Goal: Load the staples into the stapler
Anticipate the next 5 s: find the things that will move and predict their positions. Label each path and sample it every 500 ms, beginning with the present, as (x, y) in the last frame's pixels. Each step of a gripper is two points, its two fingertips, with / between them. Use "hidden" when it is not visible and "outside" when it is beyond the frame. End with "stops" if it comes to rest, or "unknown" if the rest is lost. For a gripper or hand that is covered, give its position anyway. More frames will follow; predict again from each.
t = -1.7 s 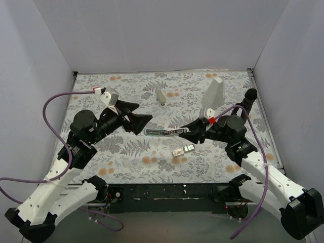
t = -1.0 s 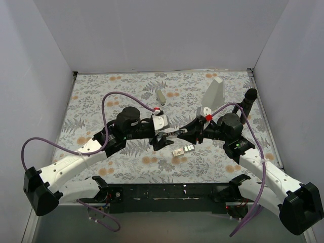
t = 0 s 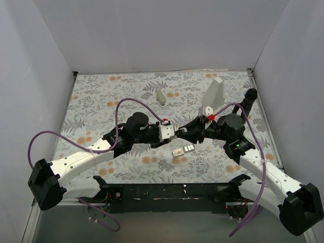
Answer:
light blue stapler: (166, 134) (164, 134) (160, 136) (152, 140) (147, 142) (148, 144) stops
robot's left gripper: (170, 134)/(171, 141) (171, 134)/(172, 140) (164, 137)/(165, 143) (149, 142)/(150, 148) (145, 145)/(146, 149) (146, 146)/(147, 150) (147, 144)/(148, 153) (148, 137)/(152, 153) (138, 97)/(155, 109) (102, 102)/(124, 101) (99, 103)/(121, 102)
robot's right gripper: (177, 134)/(178, 129) (176, 135)/(177, 129) (174, 139)/(175, 131) (178, 137)/(184, 126) (183, 139)/(192, 129) (184, 139)/(192, 129) (184, 139)/(192, 129) (184, 139)/(192, 129) (182, 129)/(193, 119) (168, 111)/(181, 104) (158, 105)/(169, 100)

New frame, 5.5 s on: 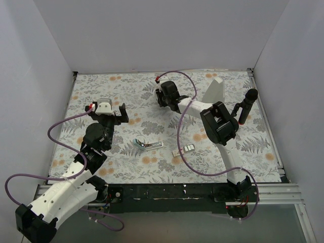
beige stapler: (160, 97) hidden (171, 119) (172, 135) (171, 139) (171, 141) (166, 143) (164, 141) stops
robot's left gripper: (102, 103)/(124, 103) (119, 104)/(139, 111) (145, 109)/(156, 127) (169, 125)/(169, 144) (172, 133)/(171, 146) (171, 138)/(171, 145) (165, 143)/(166, 149) (163, 138)/(164, 144) stops
robot's right gripper: (160, 101)/(163, 100) (167, 107)/(171, 105) (174, 122)/(176, 118) (174, 140)/(175, 134) (174, 143)/(174, 137) (173, 146)/(173, 140) (172, 151)/(174, 135) (173, 149)/(174, 132) (170, 149)/(170, 134) (170, 146)/(170, 137) (171, 145)/(171, 136)

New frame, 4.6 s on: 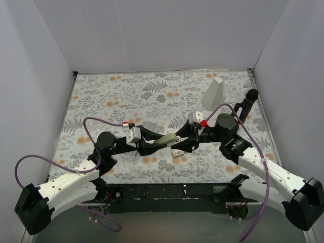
robot's left gripper: (166, 138)/(167, 144) (165, 138)/(166, 145) (164, 137)/(165, 144) (164, 137)/(166, 145) (170, 121)/(173, 136) (173, 132)/(174, 142) (173, 134)/(173, 140) (171, 134)/(172, 140) stops
robot's right gripper: (170, 146)/(170, 137) (171, 145)/(171, 137) (170, 143)/(170, 137) (170, 143)/(170, 137) (170, 141)/(170, 135) (170, 142)/(171, 136) (170, 143)/(170, 137) (170, 143)/(170, 137) (170, 145)/(170, 135) (169, 144)/(168, 130) (168, 142)/(168, 131)

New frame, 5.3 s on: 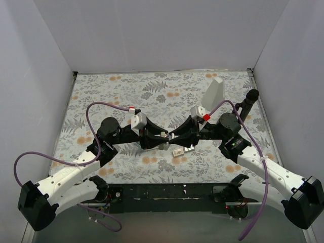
beige stapler: (166, 140) (164, 137) (163, 139) (164, 133) (165, 132) (165, 133) (165, 132) (165, 132) (167, 128) stops
robot's left gripper: (168, 133)/(169, 139) (155, 128)/(157, 134) (144, 132)/(146, 136) (142, 124)/(144, 127) (142, 112)/(147, 115) (151, 110)/(160, 122) (169, 122)/(169, 136) (175, 128)/(174, 137) (175, 128)/(175, 132) (171, 128)/(170, 131) (168, 132)/(168, 134)
robot's right gripper: (169, 139)/(168, 134) (175, 137)/(175, 130) (182, 139)/(183, 133) (183, 136)/(184, 130) (180, 130)/(182, 124) (180, 129)/(181, 124) (179, 129)/(181, 124) (179, 129)/(180, 124) (179, 130)/(182, 121) (192, 131)/(203, 121) (199, 128)/(212, 121)

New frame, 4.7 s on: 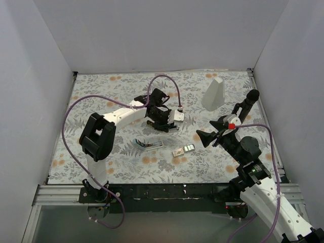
robot's left gripper: (169, 129)/(168, 132) (169, 132)/(168, 135) (169, 133)/(168, 136) (169, 131)/(167, 139) (175, 117)/(173, 134) (139, 86)/(160, 93) (108, 122)/(127, 120) (99, 125)/(119, 122) stops
robot's right gripper: (197, 130)/(209, 121) (200, 128)/(213, 121) (200, 128)/(213, 122) (200, 128)/(213, 121) (200, 129)/(214, 122) (196, 128)/(210, 122) (190, 144)/(204, 139) (186, 147)/(192, 145) (185, 148)/(187, 147) stops

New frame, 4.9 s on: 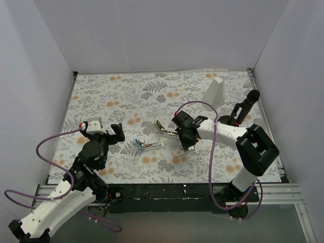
robot's right gripper: (184, 147)/(187, 147) (184, 147)/(186, 147) (183, 147)/(186, 147) (183, 147)/(186, 147) (184, 147)/(185, 147) (183, 143)/(185, 143) (176, 134)/(177, 133) (171, 128)/(172, 127) stops

